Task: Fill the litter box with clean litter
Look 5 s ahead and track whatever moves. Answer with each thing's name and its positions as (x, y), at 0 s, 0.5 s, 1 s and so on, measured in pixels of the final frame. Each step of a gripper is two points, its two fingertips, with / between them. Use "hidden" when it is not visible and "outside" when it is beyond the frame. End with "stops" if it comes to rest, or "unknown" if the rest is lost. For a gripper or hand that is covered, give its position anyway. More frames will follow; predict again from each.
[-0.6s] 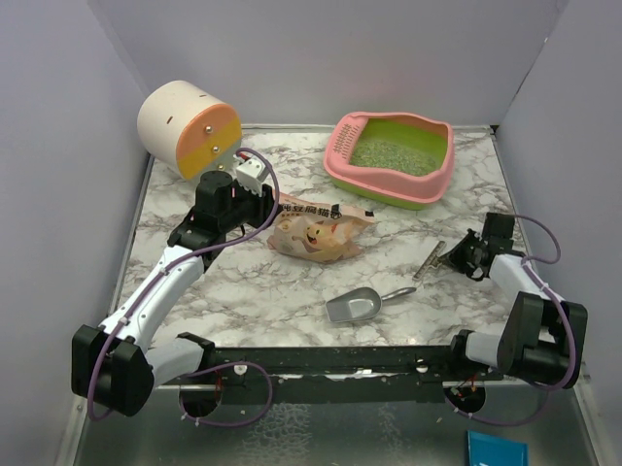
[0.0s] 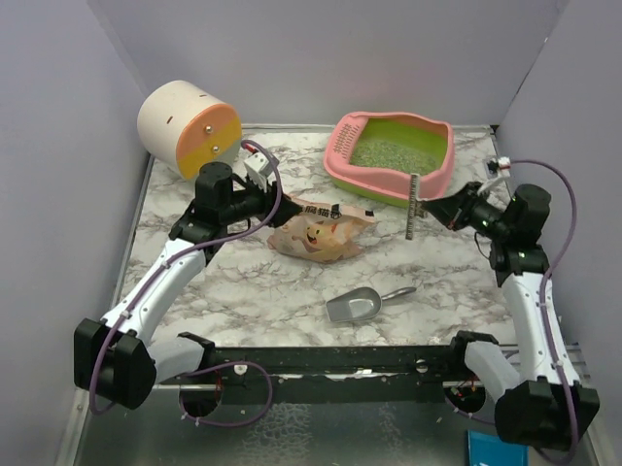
long thin bag clip: (413, 207) (373, 219) (333, 232) (329, 239) (329, 242) (330, 236) (337, 218) (352, 199) (346, 209) (344, 211) (341, 213)
robot's left gripper: (292, 200)/(302, 207) (309, 203)/(314, 213) (315, 215)/(317, 222) (316, 224)/(316, 224) (316, 226)/(316, 227) (316, 223)/(316, 224) (284, 182)/(297, 193) (289, 187)/(298, 203) (295, 194)/(302, 212) (302, 205)/(302, 205) (301, 210)/(301, 210)
robot's right gripper: (424, 203)/(424, 203) (349, 211)/(349, 210) (336, 223)/(336, 222) (333, 226)/(334, 220) (335, 240)/(336, 225) (334, 234)/(334, 233) (346, 197)/(347, 195) (358, 194)/(358, 192) (350, 209)/(351, 207) (345, 208)/(346, 206) (340, 210)/(340, 208)

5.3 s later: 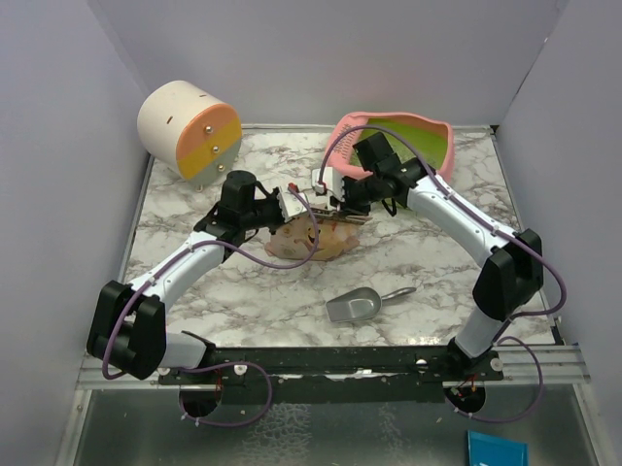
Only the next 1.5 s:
long thin bag clip: (339, 215) (326, 213) (313, 212) (313, 212)
robot's left gripper: (303, 210)/(303, 210) (304, 210)/(305, 211) (294, 160)/(304, 170) (233, 171)/(246, 167)
robot's right gripper: (337, 213)/(337, 211) (333, 218)/(334, 212) (344, 192)/(354, 178) (427, 159)/(445, 163)

